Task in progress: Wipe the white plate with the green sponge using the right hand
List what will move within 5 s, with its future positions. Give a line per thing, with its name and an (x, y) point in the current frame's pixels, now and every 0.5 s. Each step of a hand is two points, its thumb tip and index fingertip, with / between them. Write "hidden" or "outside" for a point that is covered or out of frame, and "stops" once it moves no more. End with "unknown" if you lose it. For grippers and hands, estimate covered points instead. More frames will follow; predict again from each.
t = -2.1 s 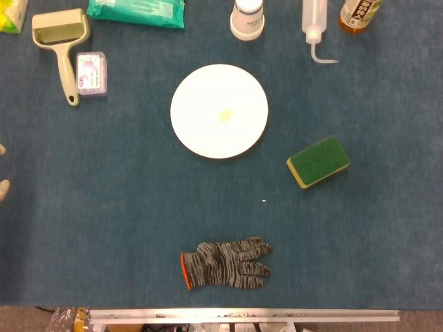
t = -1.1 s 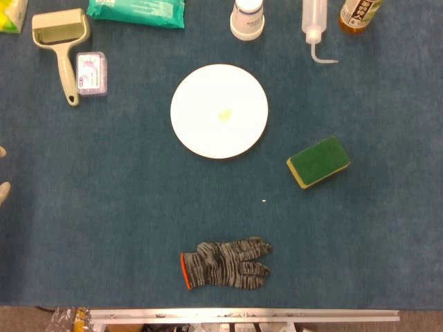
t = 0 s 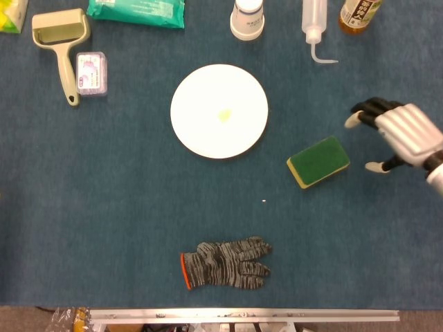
green and yellow sponge: (318, 162) (318, 162) (318, 162) (317, 163) (313, 142) (293, 115) (263, 101) (240, 97) (233, 104) (234, 102) (234, 92)
left robot hand: outside (1, 195)/(0, 163) outside outside outside outside outside (0, 207)/(0, 176) (1, 209)/(0, 177) outside (0, 212)/(0, 180)
right robot hand: (368, 166)/(347, 126) (352, 173)/(325, 138) (338, 174)/(309, 140) (336, 172)/(312, 142) (332, 152)/(312, 122) (311, 125)/(292, 95) (280, 110)/(260, 82) (258, 103)/(235, 77) (250, 107)/(225, 83) (251, 104)/(227, 81) (251, 94)/(227, 72)

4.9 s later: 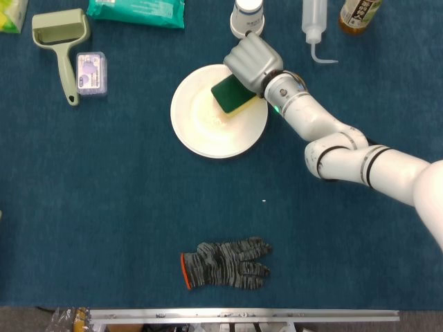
green and yellow sponge: (237, 91) (220, 93) (227, 101) (240, 95) (229, 97) (230, 103) (237, 99) (241, 93) (257, 97) (306, 120) (343, 145)
left robot hand: (0, 212)/(0, 181) (1, 211)/(0, 179) outside outside outside outside outside outside (2, 215)/(0, 184) (12, 209)/(7, 180) (22, 205)/(18, 176)
right robot hand: (254, 94)/(230, 71) (237, 96)/(213, 74) (244, 104)/(219, 82) (257, 97)/(233, 75) (246, 100)/(222, 77) (247, 105)/(221, 83) (254, 102)/(229, 80) (258, 96)/(233, 74) (275, 102)/(250, 76) (326, 127)/(301, 97) (364, 155)/(342, 124)

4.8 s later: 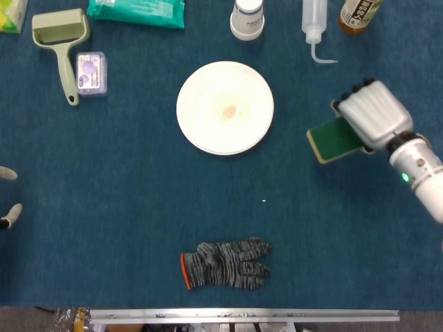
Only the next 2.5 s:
green and yellow sponge: (339, 138) (349, 157) (344, 161) stops
left robot hand: (19, 205)/(15, 176) (26, 205)/(21, 176) (24, 206)/(19, 178) (28, 205)/(26, 176) (28, 179)/(23, 149) (28, 158)/(21, 127)
right robot hand: (361, 147)/(338, 116) (369, 167)/(348, 136) (361, 174)/(323, 124) (371, 177)/(333, 113) outside outside

